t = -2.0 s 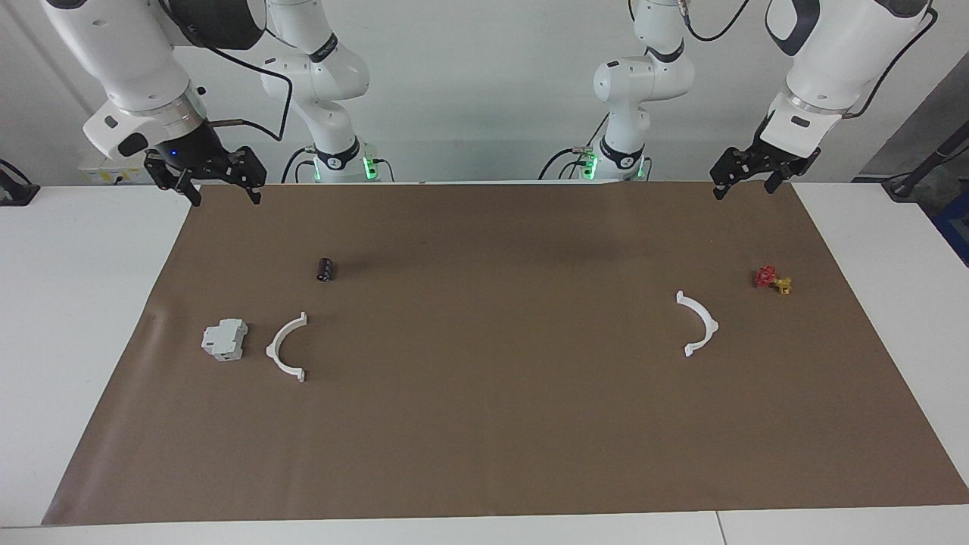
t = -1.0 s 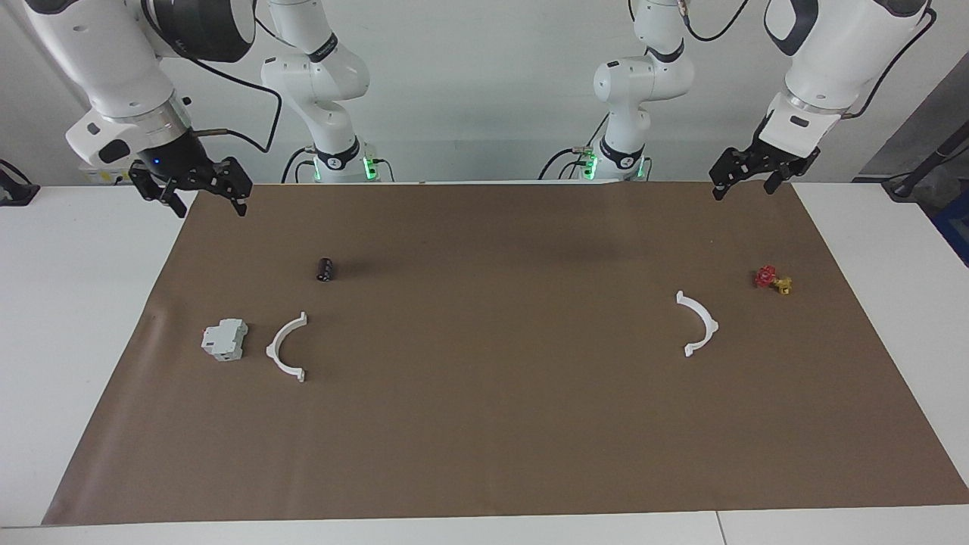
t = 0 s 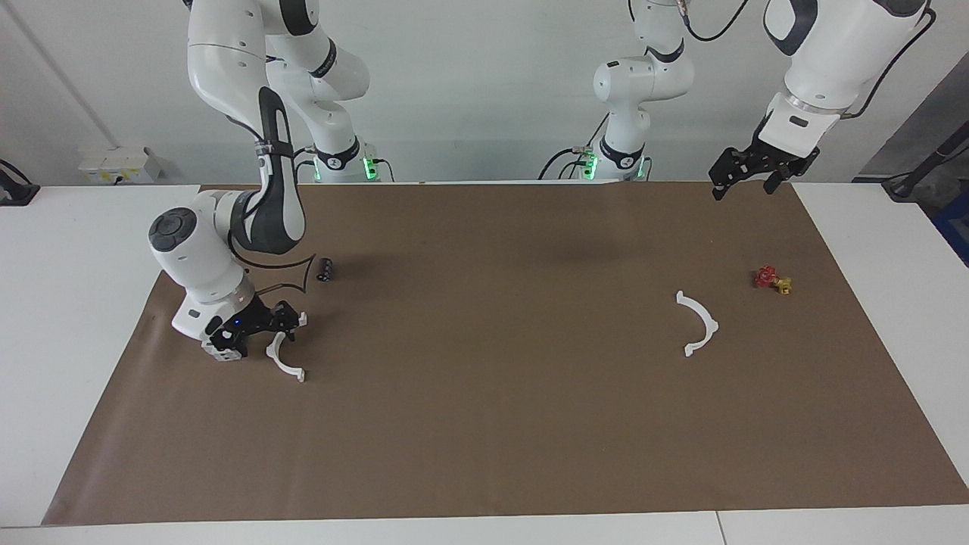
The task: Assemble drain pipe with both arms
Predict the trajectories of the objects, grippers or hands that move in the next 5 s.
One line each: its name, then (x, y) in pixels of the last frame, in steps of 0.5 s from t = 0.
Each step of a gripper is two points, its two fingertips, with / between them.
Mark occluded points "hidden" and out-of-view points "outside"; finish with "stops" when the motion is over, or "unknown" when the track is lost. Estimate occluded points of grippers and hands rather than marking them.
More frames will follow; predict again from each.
white half-ring pipe clamp: (286, 347) (286, 347) (286, 347) (285, 342) (361, 337) (424, 333) (471, 325) (482, 324) stops
robot's left gripper: (723, 194)/(770, 187) (722, 194)/(770, 188) (722, 194)/(770, 187) (722, 194)/(770, 187) (722, 194)/(770, 187) (722, 194)/(770, 187) (722, 194)/(770, 187) (722, 194)/(770, 187) (722, 194)/(770, 187) (722, 194)/(770, 187) (720, 215)/(767, 209)
robot's right gripper: (245, 353)/(289, 339) (252, 354)/(283, 344) (261, 353)/(282, 346) (264, 354)/(274, 351) (341, 342)/(351, 341) (438, 334)/(447, 334) (465, 325)/(474, 324) (463, 325)/(472, 325) (463, 325)/(472, 325) (448, 314)/(488, 314) (362, 298)/(410, 299)

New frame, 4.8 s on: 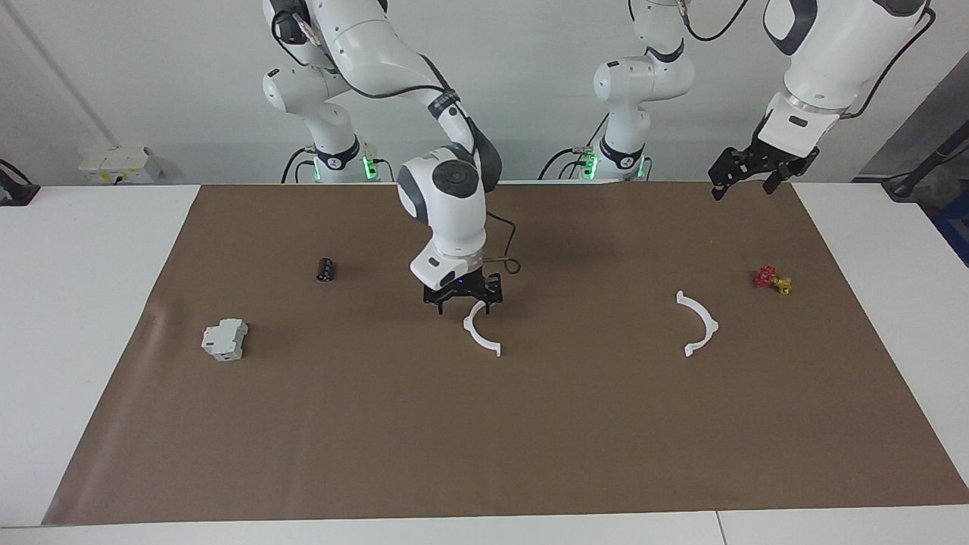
white half-ring pipe clamp: (698, 322) (698, 322) (698, 322) (698, 322) (698, 322) (698, 322) (697, 322) (668, 329) (621, 329) (573, 325) (541, 329)
robot's left gripper: (723, 201)/(771, 195) (714, 250)/(757, 243) (695, 310)/(730, 299) (679, 320)/(709, 306) (701, 316)/(732, 304) (696, 317)/(727, 305) (699, 317)/(713, 311) (693, 317)/(695, 316) (620, 318)/(622, 316) (561, 317)/(563, 315) (536, 320)/(538, 318)
robot's right gripper: (396, 302)/(443, 303) (285, 270)/(336, 271) (220, 232)/(271, 234) (177, 217)/(229, 218) (196, 203)/(250, 208) stops

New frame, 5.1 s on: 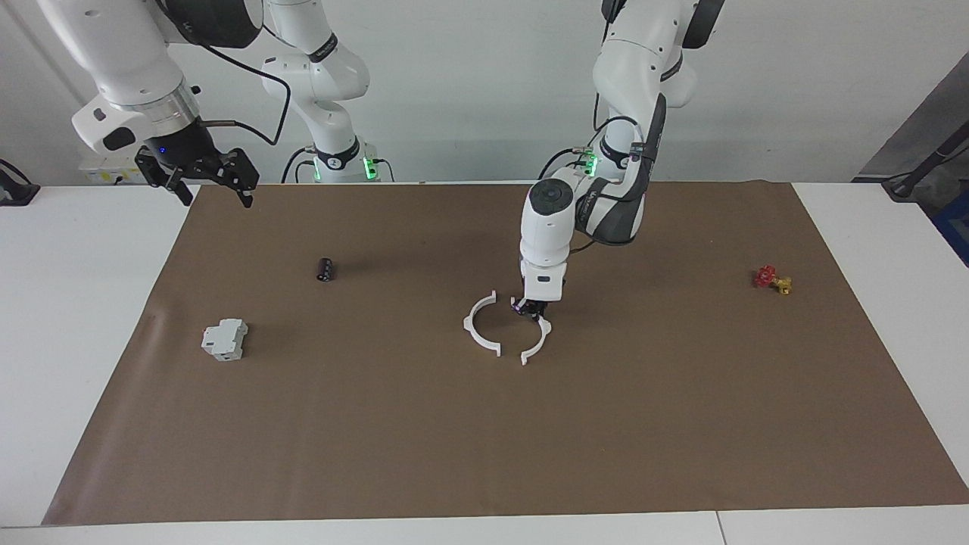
white half-ring pipe clamp: (533, 330) (530, 327) (526, 326) (518, 322) stops
robot's left gripper: (536, 319)/(538, 317) (531, 313)/(533, 312) (527, 312)/(529, 310) (522, 310)/(524, 308) (518, 312)/(520, 310) (517, 310)/(519, 308) (516, 309)/(518, 308) (515, 310)/(519, 307) (503, 317)/(530, 296) (521, 316)/(551, 293) (674, 264)/(714, 245)

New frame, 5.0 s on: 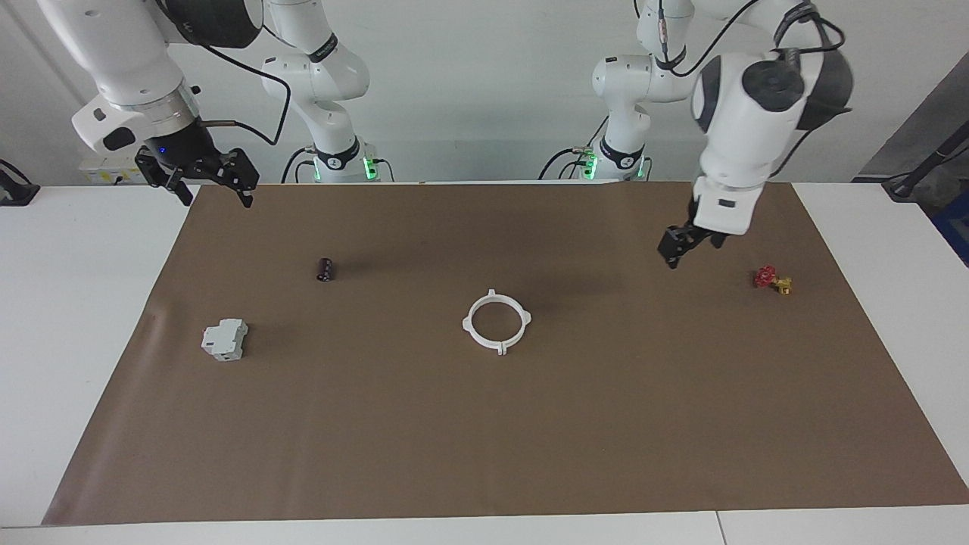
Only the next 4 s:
robot's left gripper: (668, 266)/(708, 246) (753, 209)/(797, 194) (731, 197)/(775, 183) (718, 193)/(765, 189) (718, 199)/(763, 193) (728, 206)/(773, 200) stops

